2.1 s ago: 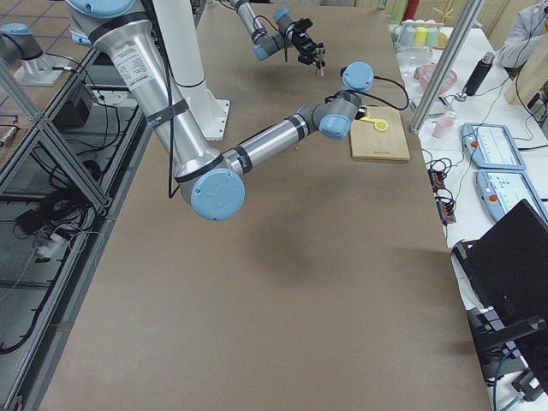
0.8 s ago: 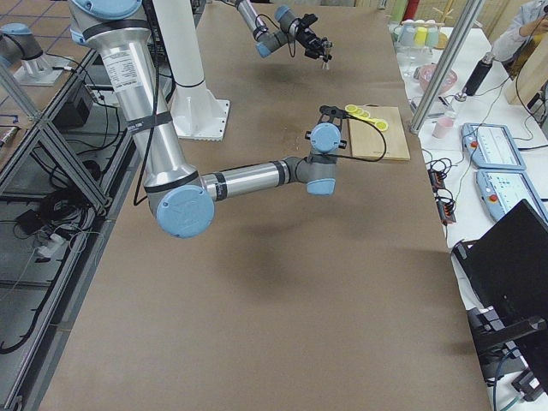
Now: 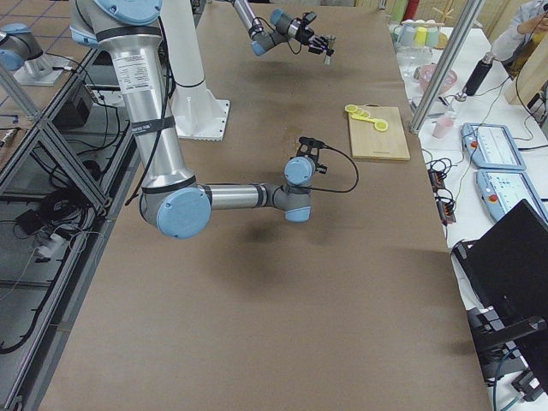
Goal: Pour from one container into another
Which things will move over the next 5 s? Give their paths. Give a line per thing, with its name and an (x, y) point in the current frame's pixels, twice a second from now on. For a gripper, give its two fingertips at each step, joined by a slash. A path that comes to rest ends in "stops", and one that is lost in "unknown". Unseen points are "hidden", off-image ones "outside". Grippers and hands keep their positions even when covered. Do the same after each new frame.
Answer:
metal jigger: (330, 51) (332, 48) (335, 45) (335, 46) (331, 51) (327, 54) (324, 57) (322, 59) (320, 60) stops
robot's left gripper: (332, 54)/(330, 56) (335, 51)/(334, 53) (337, 47)/(338, 50) (337, 47)/(338, 49) (332, 53)/(333, 55) (328, 58)/(328, 60) (326, 59)/(327, 61) (322, 60)/(323, 62) stops
robot's right gripper: (306, 163)/(317, 166) (310, 173)/(321, 176) (311, 175)/(322, 179) (306, 176)/(317, 179) (305, 175)/(316, 178) (303, 173)/(318, 177) (300, 173)/(321, 178) (301, 172)/(322, 178) (309, 170)/(330, 175) (318, 164)/(340, 170) (331, 159)/(353, 167)

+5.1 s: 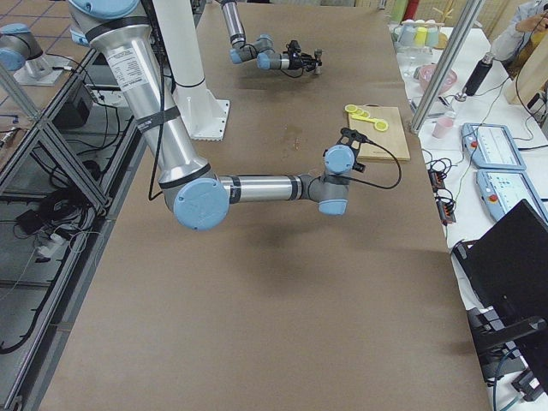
robot's left gripper: (319, 62)/(321, 65) (319, 63)/(320, 65) (318, 63)/(320, 66) (317, 62)/(320, 66) (313, 58)/(318, 67) (308, 55)/(312, 64) (303, 46)/(306, 55) (303, 38)/(306, 47) (308, 34)/(310, 43) (322, 23)/(320, 36) (331, 20)/(323, 32)
robot's right gripper: (334, 157)/(356, 166) (345, 159)/(362, 174) (347, 184)/(356, 204) (349, 214)/(352, 236) (322, 233)/(323, 257) (291, 237)/(289, 263) (276, 256)/(274, 285) (273, 277)/(271, 307) (277, 272)/(273, 302) stops

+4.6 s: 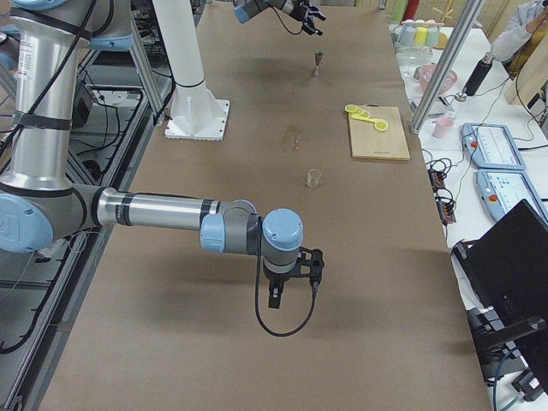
robot's left gripper: (324, 21)/(321, 35) (331, 20)/(323, 32) (326, 18)/(321, 26) (318, 10)/(317, 17) (314, 0)/(316, 7) outside stops

